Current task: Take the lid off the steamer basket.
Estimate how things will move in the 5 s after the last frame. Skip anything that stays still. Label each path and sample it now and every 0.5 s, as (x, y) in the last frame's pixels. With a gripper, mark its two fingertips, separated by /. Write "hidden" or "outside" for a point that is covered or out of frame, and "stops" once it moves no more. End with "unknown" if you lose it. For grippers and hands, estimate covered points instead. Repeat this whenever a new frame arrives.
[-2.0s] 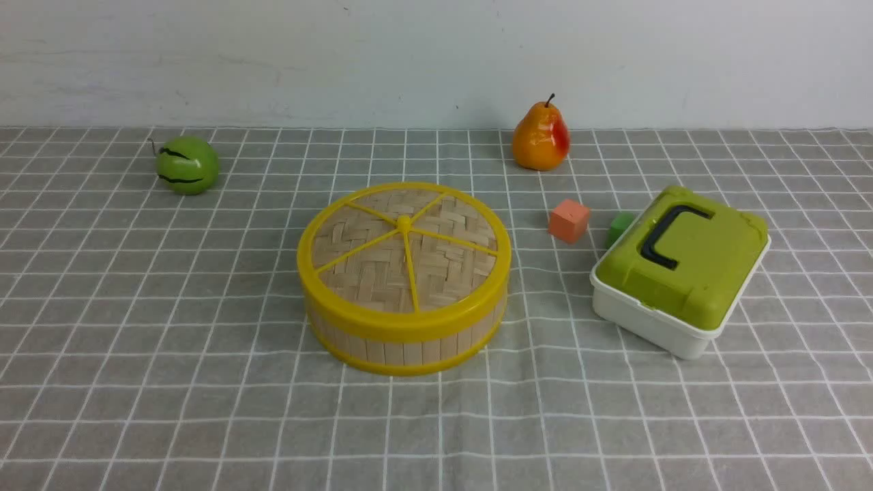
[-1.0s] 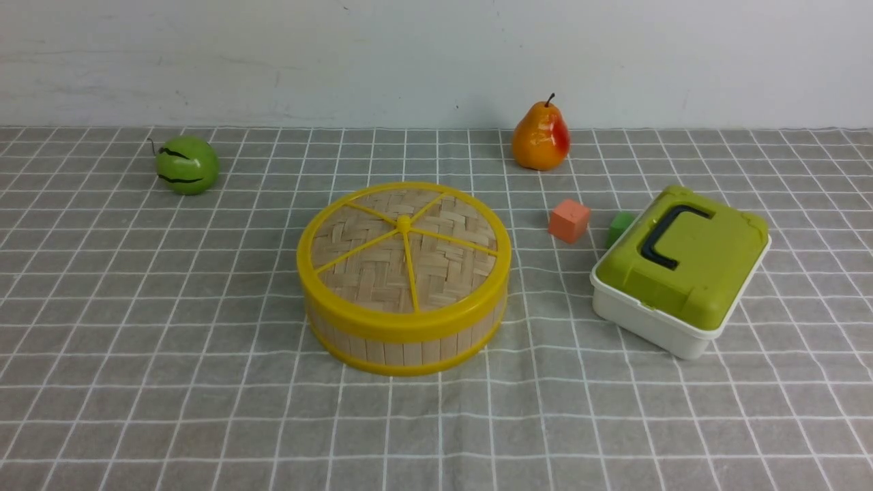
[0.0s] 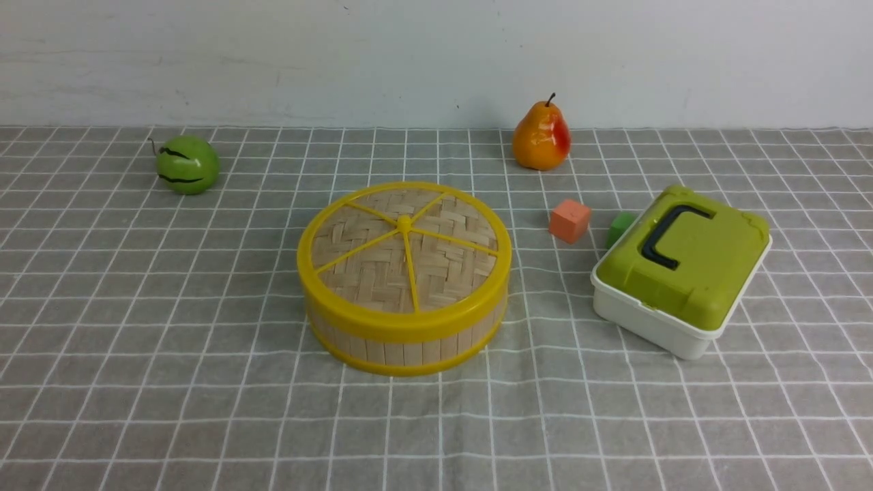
yellow-rimmed woven steamer lid: (404, 255) (404, 255) (404, 255) (404, 255) (404, 255) (348, 251) (207, 242) (136, 292) (181, 308) stops
robot's left gripper: outside outside (319, 175)/(319, 175) (350, 164)/(394, 174) (382, 200)/(423, 215) (401, 221)/(411, 225) (317, 78)/(332, 82) (125, 252)/(138, 251) (143, 223)/(177, 217) outside outside

